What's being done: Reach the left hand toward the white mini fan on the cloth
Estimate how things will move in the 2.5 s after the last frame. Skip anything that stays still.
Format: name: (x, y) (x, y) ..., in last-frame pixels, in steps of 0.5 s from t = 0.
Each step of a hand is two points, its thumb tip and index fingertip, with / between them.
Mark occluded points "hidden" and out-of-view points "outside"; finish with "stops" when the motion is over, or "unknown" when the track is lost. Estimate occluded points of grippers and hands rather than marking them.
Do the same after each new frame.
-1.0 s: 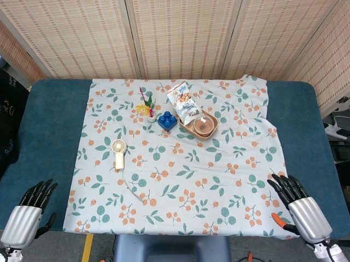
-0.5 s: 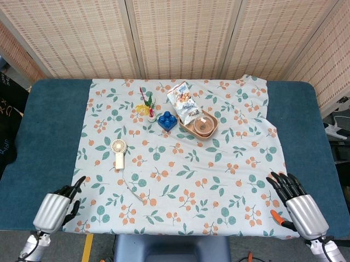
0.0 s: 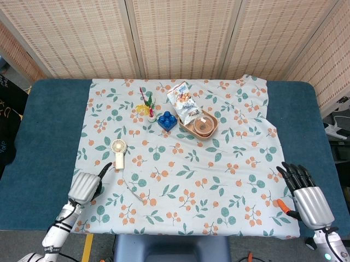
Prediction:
left robot hand: (101, 182)/(111, 163) (106, 174)/(116, 156) stops

